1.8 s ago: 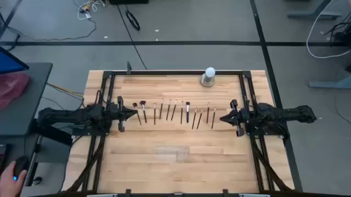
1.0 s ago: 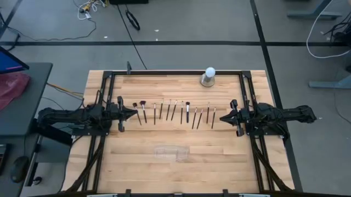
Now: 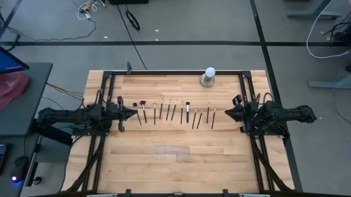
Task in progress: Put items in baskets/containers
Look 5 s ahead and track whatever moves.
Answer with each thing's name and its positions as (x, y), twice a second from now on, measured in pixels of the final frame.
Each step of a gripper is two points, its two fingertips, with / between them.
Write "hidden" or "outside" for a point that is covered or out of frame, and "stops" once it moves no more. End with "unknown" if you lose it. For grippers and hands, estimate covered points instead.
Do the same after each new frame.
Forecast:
robot's right gripper: (226, 112)/(225, 111) (220, 103)/(220, 102) (209, 111)/(212, 109) (205, 112)/(210, 110) (206, 108)/(211, 106) (207, 109)/(210, 108) (206, 113)/(210, 112) (208, 113)/(209, 112) (209, 113)/(209, 113) (211, 110)/(211, 110) (196, 115)/(196, 115)

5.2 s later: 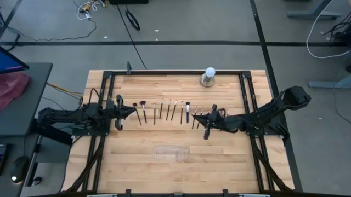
thin makeup brush: (201, 118) (193, 122) (184, 125) (183, 126) (180, 127) (174, 129) (160, 139) (156, 142) (159, 143) (161, 145) (163, 146)
robot's left gripper: (136, 108)/(136, 109) (146, 110)/(146, 110) (166, 117)/(166, 119) (176, 120)/(175, 129) (176, 124)/(175, 125) (173, 125)/(172, 126) (159, 142)/(159, 143) (158, 138)/(158, 138) (157, 140)/(157, 142) (157, 136)/(156, 143) (149, 116)/(151, 123)
robot's right gripper: (194, 117)/(194, 117) (187, 122)/(187, 122) (179, 123)/(179, 123) (178, 125)/(178, 125) (178, 125)/(178, 125) (181, 123)/(182, 119) (185, 128)/(186, 121) (184, 128)/(185, 121) (184, 128)/(185, 121) (184, 128)/(185, 122) (209, 124)/(212, 121)

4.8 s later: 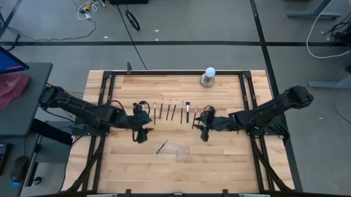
robot's left gripper: (152, 120)/(154, 128) (150, 113)/(152, 119) (148, 107)/(151, 113) stops
robot's right gripper: (194, 124)/(196, 119) (223, 129)/(228, 127) (231, 128)/(236, 126) (235, 132)/(239, 130) (238, 132)/(238, 132) (249, 127)/(249, 127) (244, 125)/(244, 125) (243, 124)/(243, 124) (236, 124)/(236, 124) (231, 120)/(232, 119) (220, 114)/(228, 113)

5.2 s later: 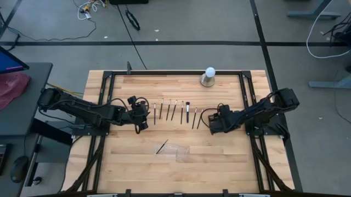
thin makeup brush: hidden (218, 116) (217, 116) (213, 118) (203, 123) (193, 128) (189, 131) (185, 131) (174, 140) (172, 146) hidden
robot's left gripper: (148, 106)/(150, 112) (148, 106)/(150, 112) (148, 106)/(150, 112) (150, 109)/(152, 115) (165, 117)/(166, 123) (179, 120)/(178, 128) (183, 128)/(181, 136) (183, 131)/(183, 132) (177, 142)/(177, 143) (175, 146)/(175, 147) (177, 142)/(177, 146)
robot's right gripper: (217, 114)/(224, 113) (214, 116)/(218, 115) (216, 116)/(216, 116) (214, 117)/(214, 117) (197, 119)/(197, 119) (191, 130)/(191, 130) (188, 132)/(188, 132) (187, 131)/(187, 130) (194, 129)/(196, 122) (194, 133)/(195, 126) (196, 138)/(196, 131)

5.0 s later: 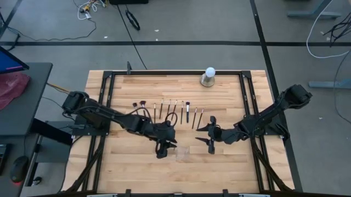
round powder brush: (138, 114) (138, 114) (138, 114) (138, 114) (138, 114) (138, 114) hidden hidden hidden hidden (129, 122)
robot's left gripper: (177, 142)/(177, 146) (166, 128)/(166, 134) (139, 118)/(143, 122) (131, 111)/(139, 113) (133, 109)/(138, 110) (135, 112)/(135, 112) (134, 114)/(135, 114) (137, 115)/(138, 115) (134, 115)/(139, 118) (135, 117)/(135, 117) (129, 118)/(129, 118)

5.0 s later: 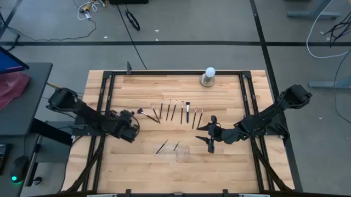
round powder brush: (129, 122) hidden (126, 122) (125, 122) (132, 126) (135, 129) (137, 130) (139, 130) (141, 131) (139, 131) (138, 130)
robot's left gripper: (129, 118)/(129, 118) (128, 118)/(129, 118) (122, 116)/(128, 119) (126, 118)/(129, 120) (135, 123)/(136, 123) (142, 124)/(142, 124) (139, 136)/(139, 136) (135, 131)/(141, 137) (138, 131)/(140, 133) (137, 132)/(137, 132) (137, 131)/(137, 131)

